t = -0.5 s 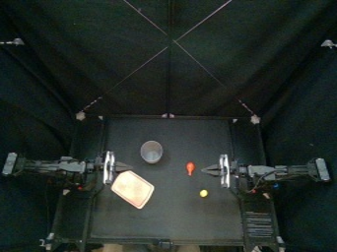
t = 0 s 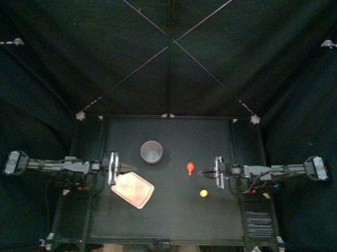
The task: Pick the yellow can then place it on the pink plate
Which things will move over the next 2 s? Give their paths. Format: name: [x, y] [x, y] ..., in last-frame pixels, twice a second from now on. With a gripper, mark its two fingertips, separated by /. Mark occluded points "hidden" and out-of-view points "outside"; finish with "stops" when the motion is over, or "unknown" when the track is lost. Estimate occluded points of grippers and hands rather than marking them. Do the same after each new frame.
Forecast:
right gripper: [198, 173]/[198, 174] [200, 176]/[200, 181] [201, 179]/[203, 188] [204, 182]/[205, 194] [205, 185]/[207, 198]

